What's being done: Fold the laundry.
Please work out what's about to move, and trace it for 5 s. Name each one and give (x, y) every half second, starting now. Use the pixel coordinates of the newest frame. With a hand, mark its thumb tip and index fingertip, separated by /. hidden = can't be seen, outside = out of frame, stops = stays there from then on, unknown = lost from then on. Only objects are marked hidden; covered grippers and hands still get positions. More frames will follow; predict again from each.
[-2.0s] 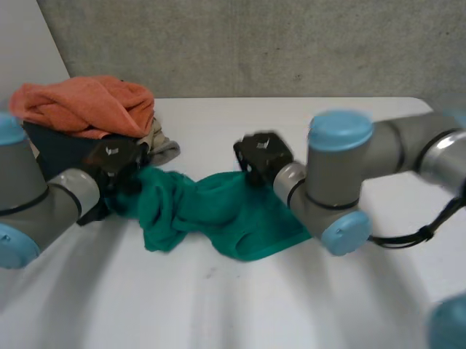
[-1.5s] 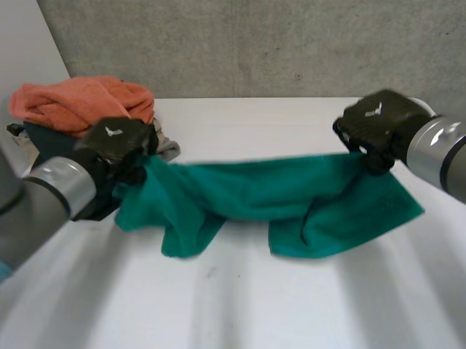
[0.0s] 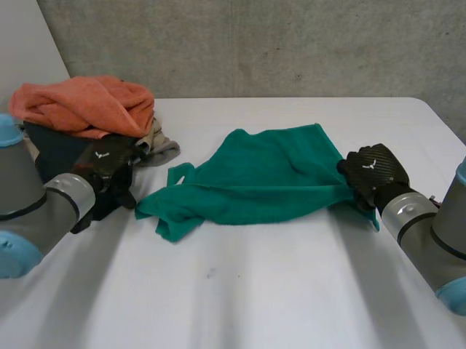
green towel: (261, 182) (261, 182) (288, 127) (288, 60) (288, 97) (290, 204) (288, 217) (287, 206) (285, 197) stops
left robot hand: (133, 205)/(146, 151) (140, 209)/(146, 193) (87, 95)/(93, 77) outside outside (142, 270)/(158, 252) (148, 236)/(165, 207) (156, 194)/(174, 150) (161, 163)/(181, 106) (157, 176)/(181, 115) (156, 181)/(179, 116)
right robot hand: (362, 205)/(342, 173) (366, 202)/(347, 171) (451, 84)/(437, 64) outside outside (446, 254)/(421, 234) (435, 238)/(411, 208) (422, 217)/(398, 175) (422, 201)/(401, 154) (456, 201)/(443, 166) (419, 200)/(403, 152)

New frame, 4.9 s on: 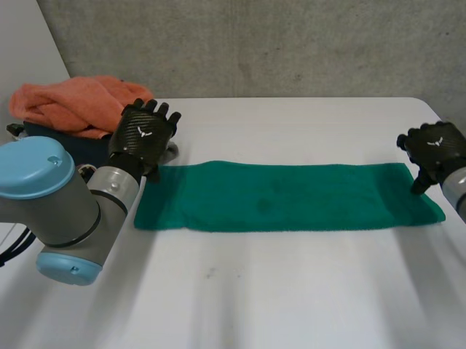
green towel: (285, 197) (292, 198) (317, 200) (303, 199) (286, 204) (270, 209) (260, 212) (258, 213) (257, 213) (261, 212) (393, 148)
left robot hand: (155, 180)/(178, 114) (158, 185)/(181, 120) (156, 187)/(179, 122) (156, 185)/(178, 117) (165, 178)/(186, 107) (174, 170)/(194, 98) (219, 184)/(235, 111) (224, 233)/(231, 171) (252, 209)/(288, 143) (261, 204)/(306, 137) (265, 188)/(313, 116)
right robot hand: (416, 191)/(400, 142) (436, 219)/(423, 182) (434, 186)/(433, 170) (321, 172)/(291, 142) (289, 197)/(256, 160) (256, 222)/(221, 179) (273, 216)/(253, 155) (300, 226)/(284, 166) (295, 248)/(284, 188) (290, 229)/(281, 198) (417, 145)/(417, 120)

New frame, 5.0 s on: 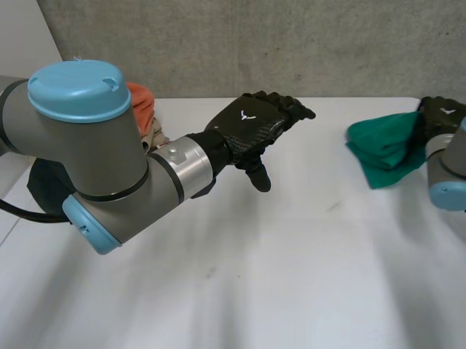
green towel: (393, 148) (425, 150) (438, 153) stops
orange towel: (86, 106) (86, 106) (86, 106) (87, 107) (146, 47) (194, 113) (243, 178) (244, 138) (217, 148) (209, 173) (213, 155)
left robot hand: (265, 188)/(313, 116) (273, 190)/(323, 116) (250, 141)/(282, 55) (84, 128)/(92, 84) outside outside (237, 199)/(250, 177) (209, 91)/(221, 73) (190, 103)/(203, 80) (177, 137)/(187, 109) (154, 102)/(158, 72)
right robot hand: (417, 145)/(417, 120) outside (440, 103)/(441, 30) (369, 204)/(337, 142) (382, 199)/(359, 133) (355, 214)/(338, 155) (327, 229)/(318, 177) (351, 117)/(342, 85) (341, 139)/(326, 96) (328, 178)/(313, 131) (344, 132)/(332, 101)

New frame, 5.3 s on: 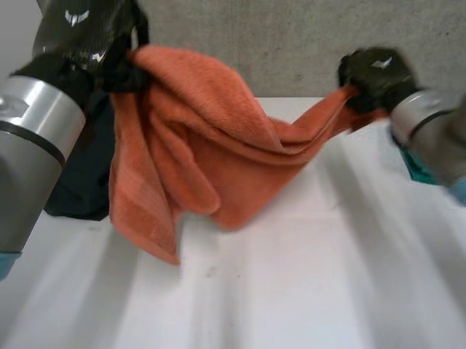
orange towel: (215, 144) (228, 165) (241, 187) (248, 197) (247, 189) (253, 179) (280, 140) (275, 72) (272, 161) (290, 228) (289, 209)
left robot hand: (140, 81)/(141, 49) (148, 140)/(153, 109) (155, 198)/(164, 168) (156, 219)/(167, 191) (144, 185)/(157, 161) (129, 153)/(140, 131) (103, 135)/(108, 108) outside (137, 174)/(148, 150) (123, 256)/(143, 224) (146, 192)/(161, 157)
right robot hand: (353, 104)/(344, 84) (351, 141)/(339, 119) (349, 178)/(335, 154) (353, 197)/(337, 171) (366, 189)/(351, 163) (394, 165)/(381, 140) (465, 98)/(457, 73) outside (405, 173)/(391, 151) (451, 231)/(431, 214) (418, 180)/(399, 149)

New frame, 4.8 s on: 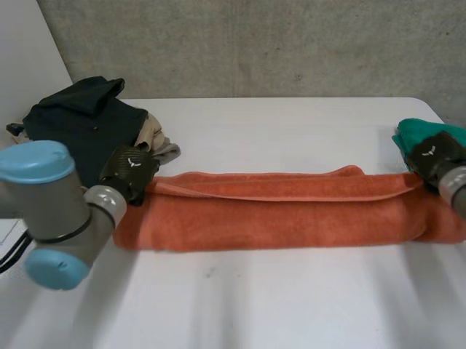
orange towel: (290, 210) (288, 207) (288, 207) (288, 205) (308, 206) (328, 210) (302, 212) (275, 214) (265, 216) (255, 217) (253, 217)
left robot hand: (138, 201)/(151, 178) (158, 179)/(178, 125) (162, 185)/(178, 135) (159, 164)/(170, 106) (166, 169)/(178, 99) (169, 173)/(183, 100) (173, 179)/(189, 105) (178, 185)/(195, 111) (209, 203)/(223, 132) (240, 221)/(251, 153) (231, 201)/(253, 132)
right robot hand: (426, 185)/(409, 166) (406, 172)/(384, 124) (390, 186)/(371, 137) (412, 185)/(396, 133) (434, 233)/(408, 183) outside outside (358, 240)/(337, 209) (326, 229)/(307, 181) (294, 218)/(277, 153) (289, 235)/(259, 170)

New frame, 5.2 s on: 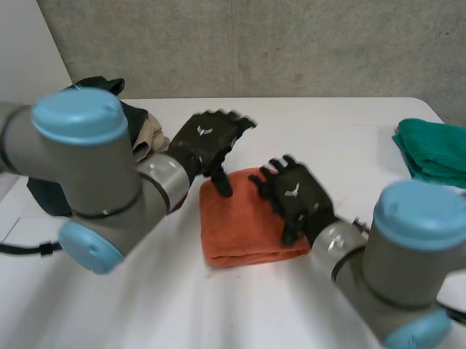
orange towel: (252, 217) (252, 217) (248, 180) (354, 121) (448, 133) stops
dark navy shorts: (84, 151) (84, 151) (84, 151) (84, 151) (84, 151) (84, 151) (84, 151) (143, 161) (203, 171) (213, 189) (213, 189)
left robot hand: (228, 193)/(254, 124) (248, 199)/(290, 127) (244, 189)/(286, 119) (248, 176)/(291, 102) (253, 183)/(298, 108) (267, 183)/(317, 103) (87, 82)/(100, 7) (162, 108)/(177, 55) (236, 133)/(253, 103) (232, 229)/(258, 174) (187, 262)/(202, 204)
right robot hand: (288, 241)/(251, 177) (266, 263)/(230, 202) (268, 206)/(244, 174) (370, 139)/(356, 105) (465, 145)/(457, 119) outside (390, 116)/(365, 48) (389, 145)/(364, 76) (388, 174)/(364, 105) (367, 205)/(344, 138) (328, 244)/(301, 180)

